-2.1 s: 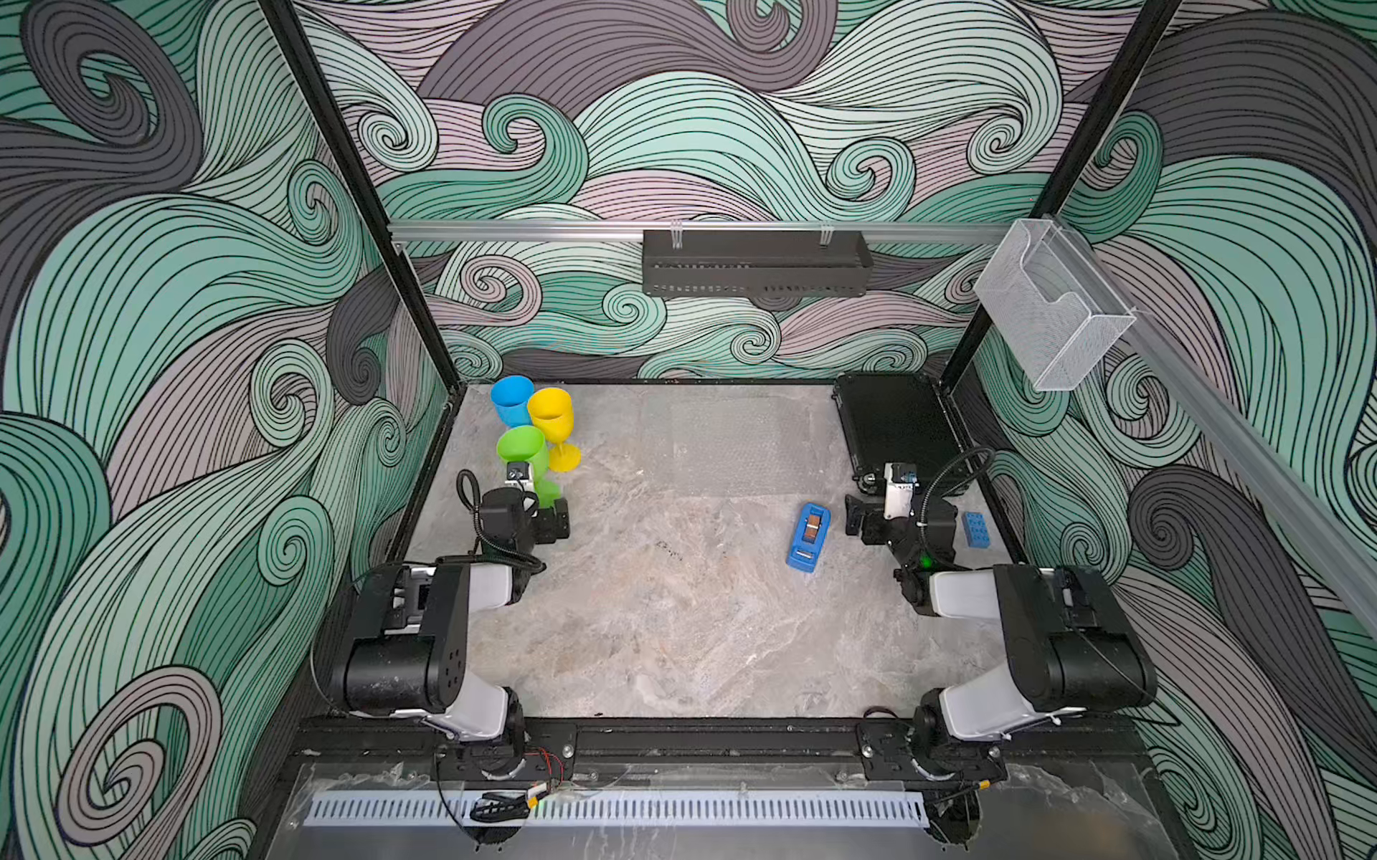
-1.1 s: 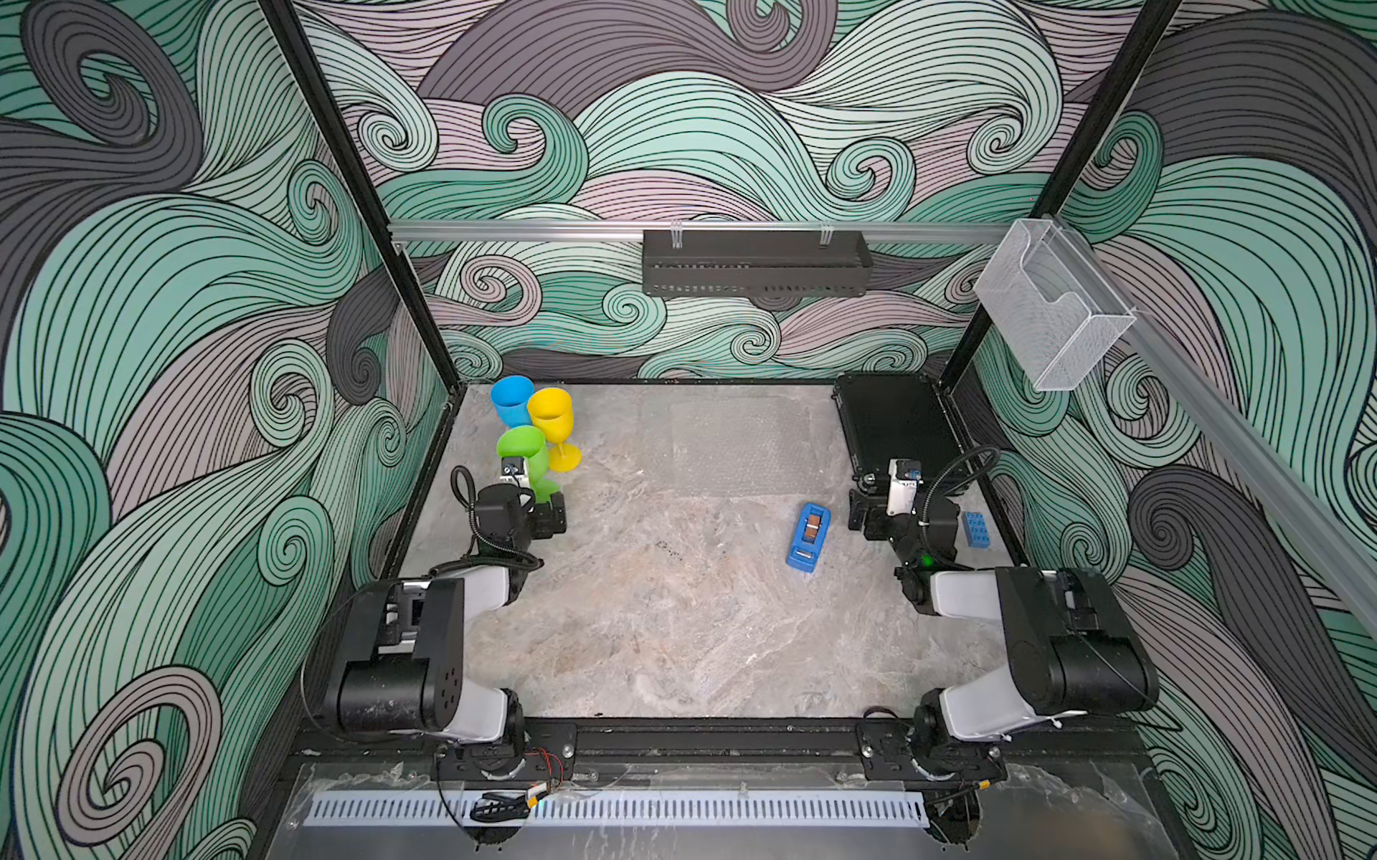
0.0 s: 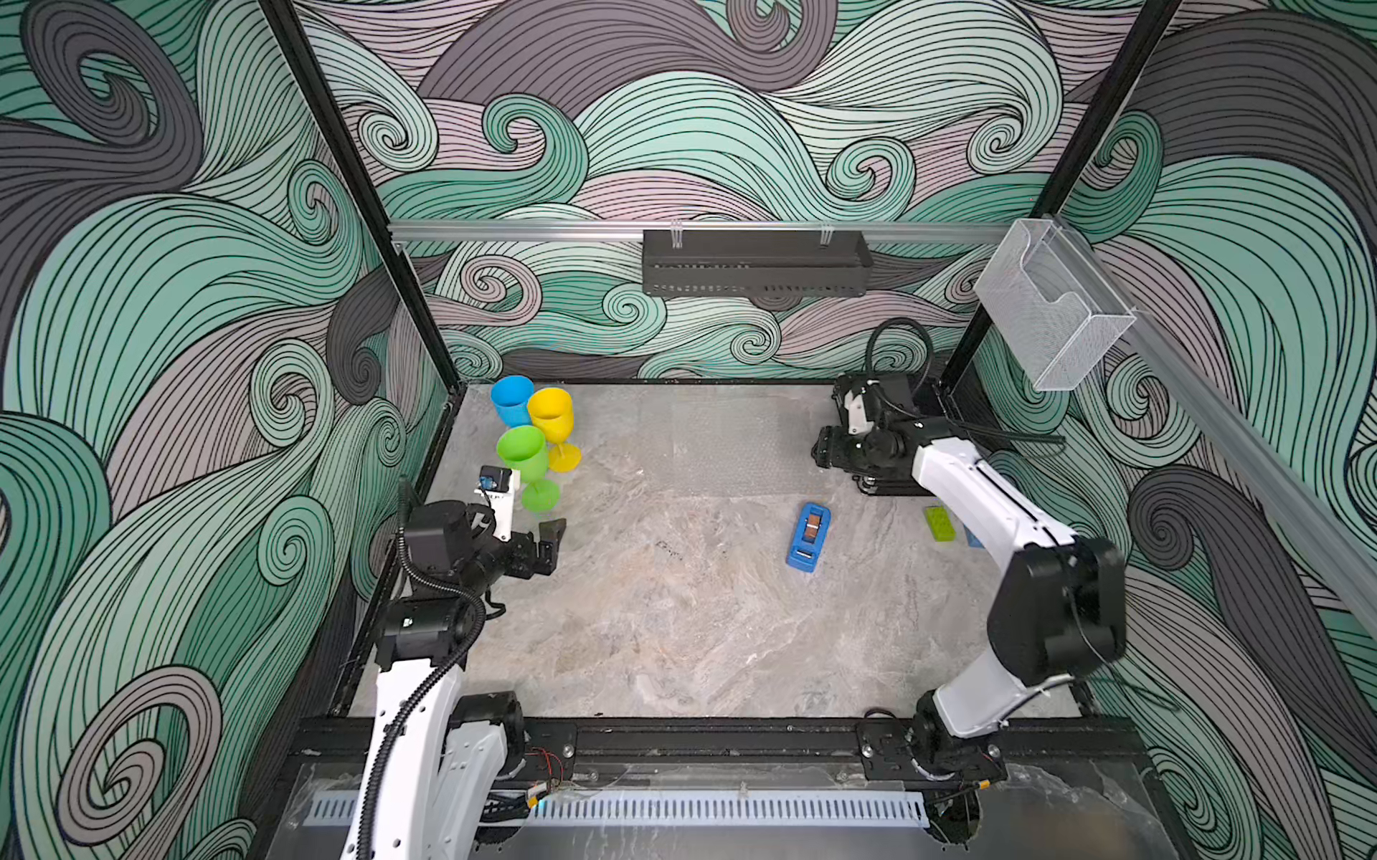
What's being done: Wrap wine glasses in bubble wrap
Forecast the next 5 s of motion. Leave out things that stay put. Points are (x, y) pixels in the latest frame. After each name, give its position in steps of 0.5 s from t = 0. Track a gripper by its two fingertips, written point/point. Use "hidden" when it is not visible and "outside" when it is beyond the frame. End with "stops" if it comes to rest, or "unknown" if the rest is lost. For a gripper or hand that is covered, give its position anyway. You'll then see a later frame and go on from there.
clear bubble wrap sheet: (749, 443) (749, 443) (749, 443) (749, 443) (744, 443) (709, 498) (699, 557) (697, 571) stops
robot's left gripper: (506, 513)/(562, 522) (517, 521)/(571, 530) (518, 520)/(572, 530) (519, 519)/(573, 530) (520, 518)/(574, 530) (521, 518)/(574, 530) (513, 501)/(565, 512) (515, 475)/(562, 484) (516, 465)/(556, 473) (528, 446)/(555, 452) (542, 452)/(547, 453)
robot's right gripper: (814, 452)/(848, 460) (793, 470)/(822, 475) (794, 486)/(810, 487) (806, 477)/(806, 477) (795, 475)/(796, 475) (747, 546)/(748, 546) (763, 603)/(764, 603) (767, 607)/(768, 607) (763, 612)/(764, 612) (752, 601)/(787, 598) (769, 589)/(811, 580)

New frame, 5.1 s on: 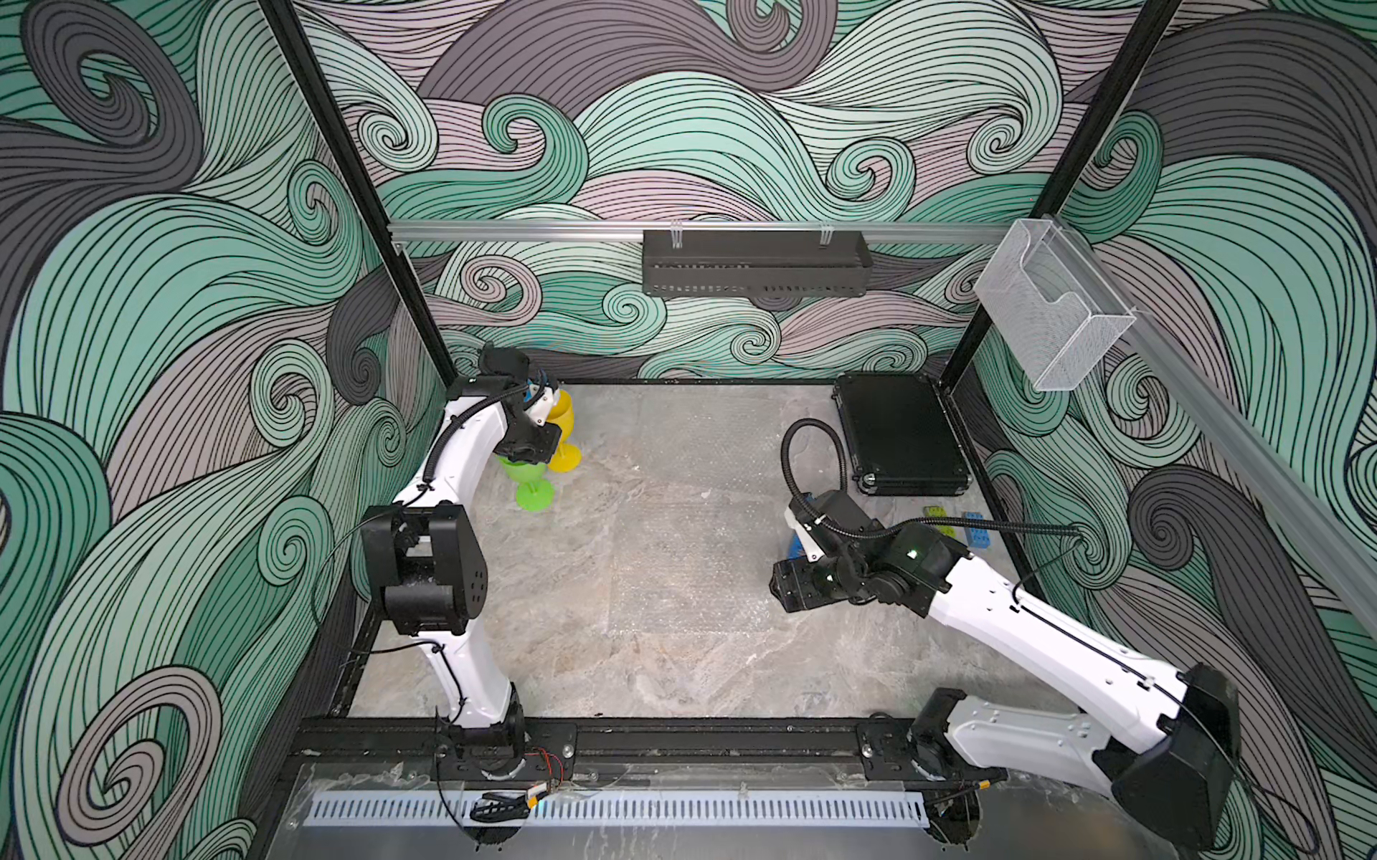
green wine glass: (523, 464) (561, 482) (609, 511) (648, 535) (647, 536) (647, 541) (676, 546) (706, 554) (715, 567) stops
robot's left gripper: (544, 455)/(546, 455) (560, 477)/(562, 478) (621, 504)/(622, 505) (635, 525)/(636, 526) (637, 527)/(638, 528) (635, 530)/(636, 531) (614, 483)/(645, 511) (627, 512)/(659, 492) (660, 539)/(689, 514) (672, 541)/(699, 517) (679, 544)/(706, 522)
robot's right gripper: (773, 588)/(815, 577) (759, 574)/(792, 554) (704, 577)/(721, 546) (664, 561)/(672, 541) (661, 562)/(665, 552) (660, 567)/(662, 560) (678, 570)/(681, 567) (706, 584)/(711, 585) stops

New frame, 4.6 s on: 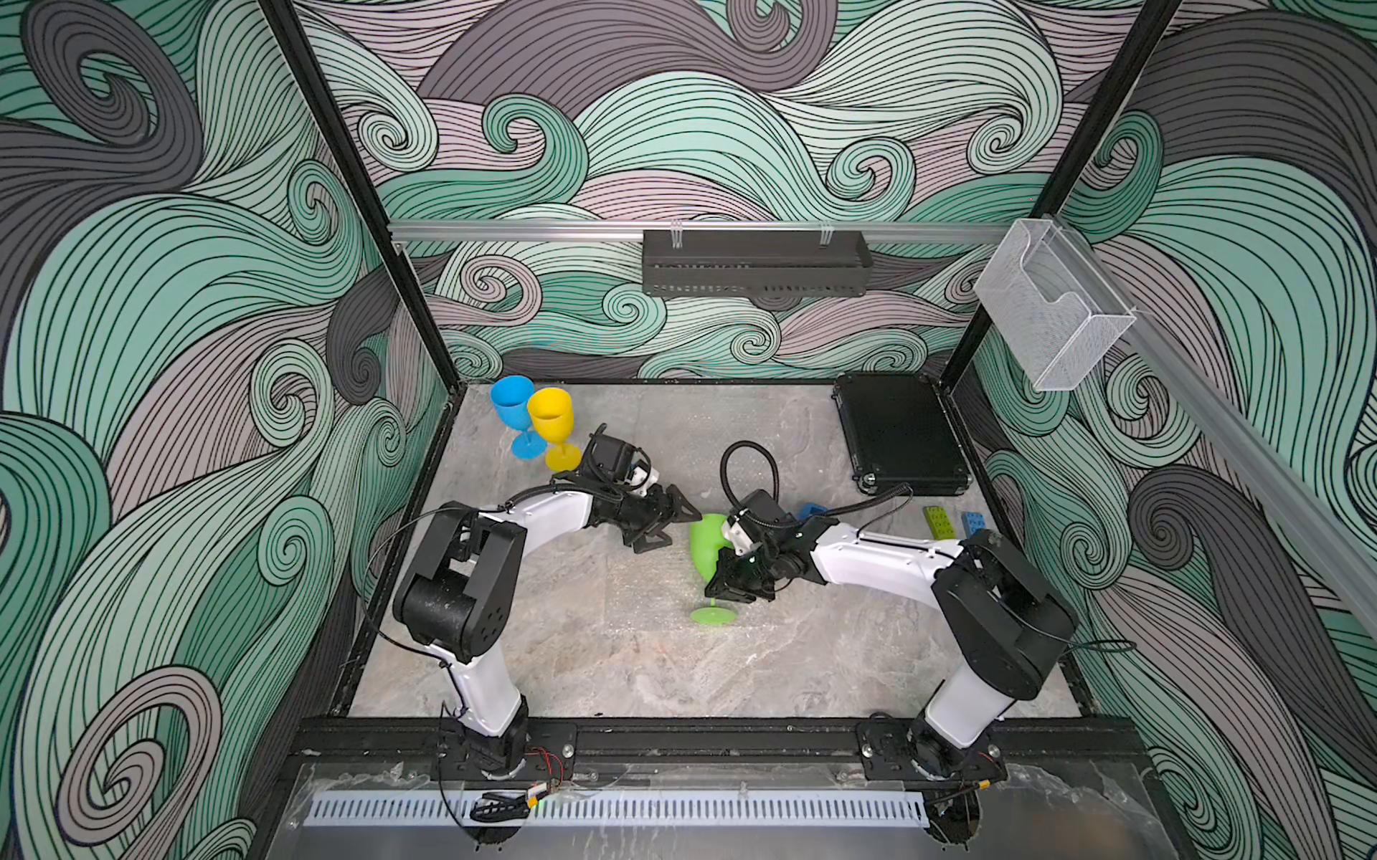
robot's right gripper: (709, 594)/(713, 595) (711, 595)/(715, 596) (715, 599)/(719, 599) (712, 597)/(716, 598) (720, 588)/(739, 591) (766, 594)/(794, 602) (742, 584)/(761, 593) (746, 583)/(756, 588) (754, 585)/(754, 585) (739, 585)/(739, 585) (724, 586)/(725, 586)

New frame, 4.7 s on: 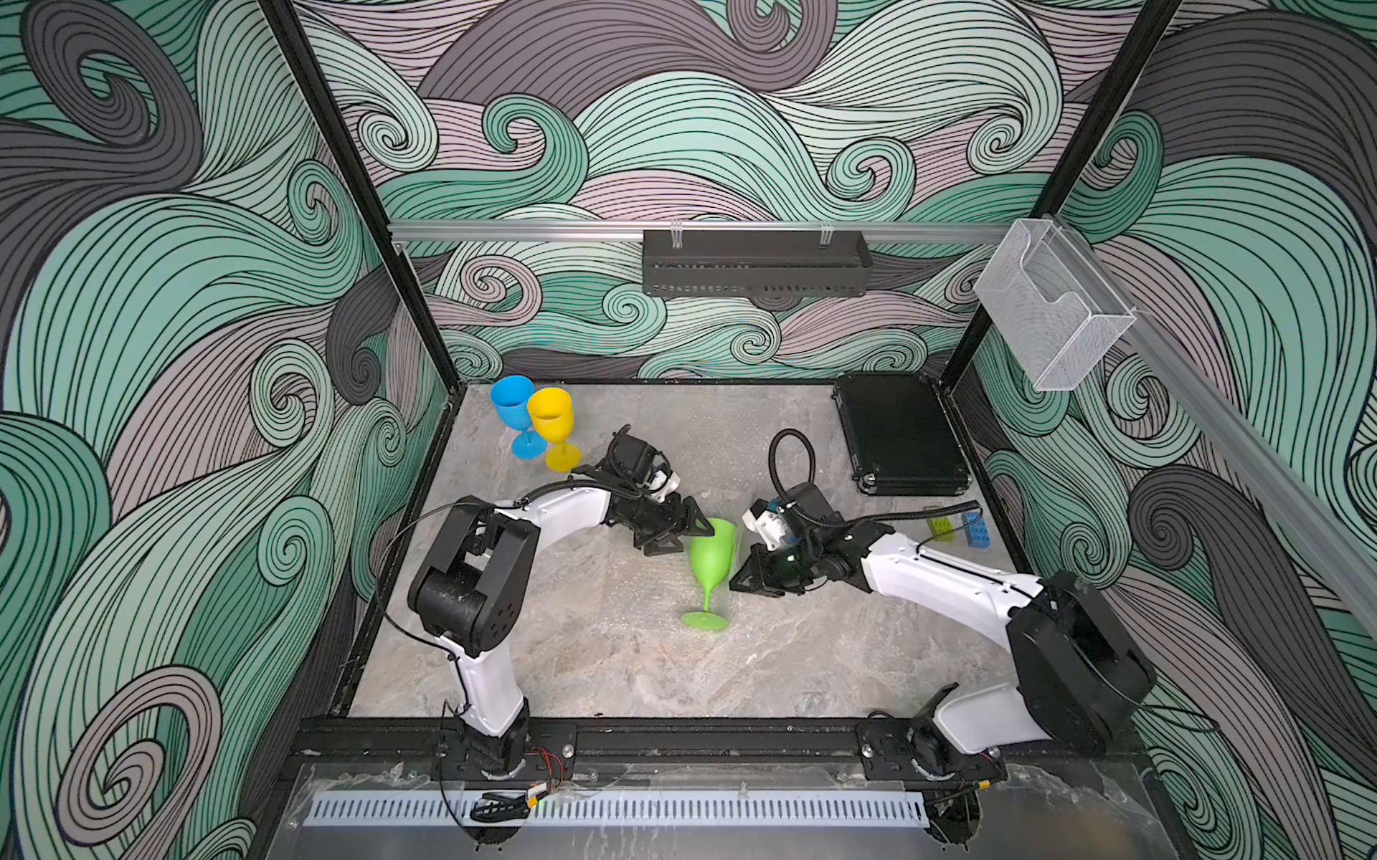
robot's left gripper: (684, 548)/(713, 532) (684, 549)/(716, 532) (686, 555)/(718, 542) (688, 556)/(711, 548) (690, 555)/(710, 548) (690, 554)/(710, 548) (690, 554)/(709, 548) (682, 554)/(706, 548) (690, 585)/(706, 582) (694, 580)/(709, 577) (697, 583)/(699, 582)
robot's right gripper: (732, 586)/(732, 587) (719, 586)/(720, 586) (710, 586)/(711, 586) (708, 587)/(708, 587) (712, 576)/(729, 577) (728, 546)/(764, 560) (713, 533)/(747, 547) stops

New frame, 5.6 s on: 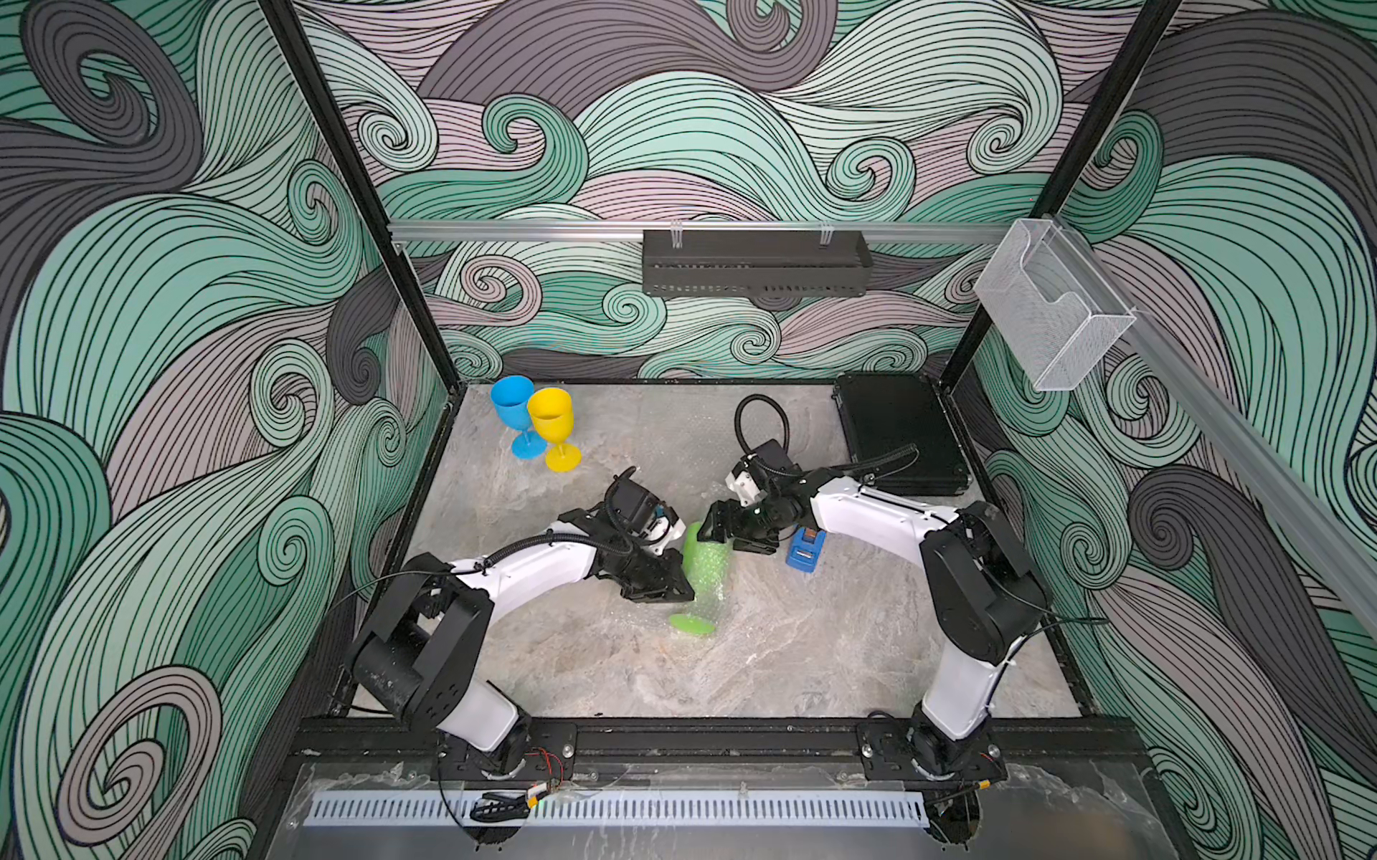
clear bubble wrap sheet: (667, 576) (667, 576) (667, 576) (667, 576) (667, 576) (671, 576) (682, 578) (699, 578) stops
robot's left gripper: (688, 599)/(693, 598) (678, 603)/(693, 601) (621, 552)/(647, 547) (620, 553)/(644, 546) (627, 551)/(646, 546) (637, 549)/(640, 548) (661, 542)/(662, 542) (694, 541)/(695, 540) (697, 546)/(699, 545) (705, 550)/(707, 549) (710, 553)/(711, 552)

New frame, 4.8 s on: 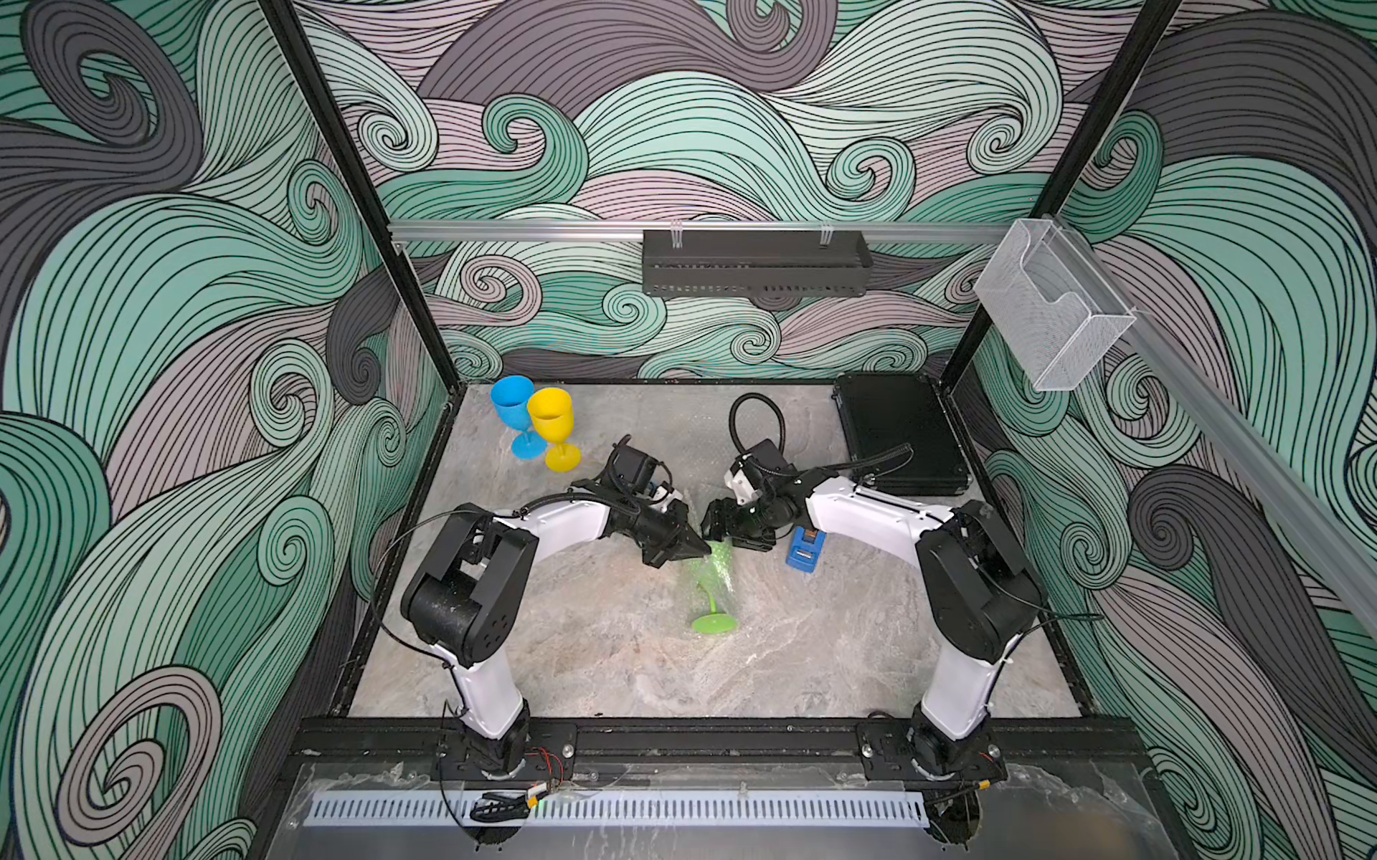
robot's right gripper: (699, 537)/(730, 544) (698, 537)/(730, 544) (713, 545)/(747, 552) (725, 552)/(760, 562) (715, 546)/(747, 554) (710, 544)/(741, 553) (708, 545)/(738, 554) (711, 548)/(741, 556) (733, 553)/(761, 559) (723, 565)/(735, 567) (726, 569)/(737, 571)

